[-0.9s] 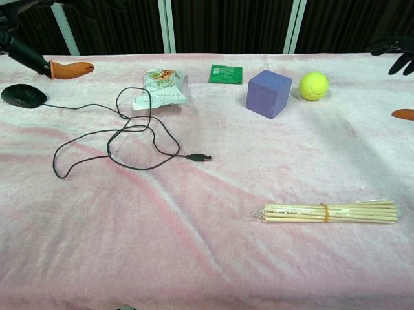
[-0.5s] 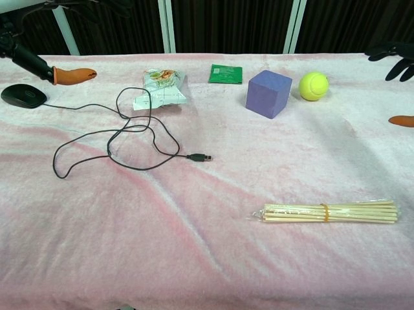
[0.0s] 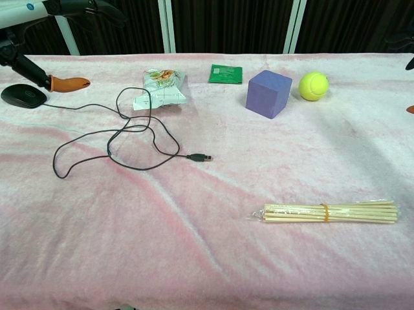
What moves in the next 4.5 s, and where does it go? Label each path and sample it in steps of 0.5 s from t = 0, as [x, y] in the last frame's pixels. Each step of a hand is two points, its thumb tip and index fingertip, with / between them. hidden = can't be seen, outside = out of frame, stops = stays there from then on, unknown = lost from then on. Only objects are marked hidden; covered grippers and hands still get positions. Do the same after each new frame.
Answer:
black USB plug of mouse cable: [199, 158] [199, 158] [199, 158] [199, 158] [199, 158] [199, 158] [199, 158] [198, 157] [196, 139] [180, 98]
left robot hand: [90, 83]/[125, 23] [65, 85]/[95, 32] [81, 110]/[104, 79] [156, 147]/[169, 128] [193, 154]/[200, 139] [197, 160]/[203, 148] [197, 163]/[202, 152] [197, 163]/[201, 155] [195, 146]/[199, 138] [179, 106]/[183, 96]

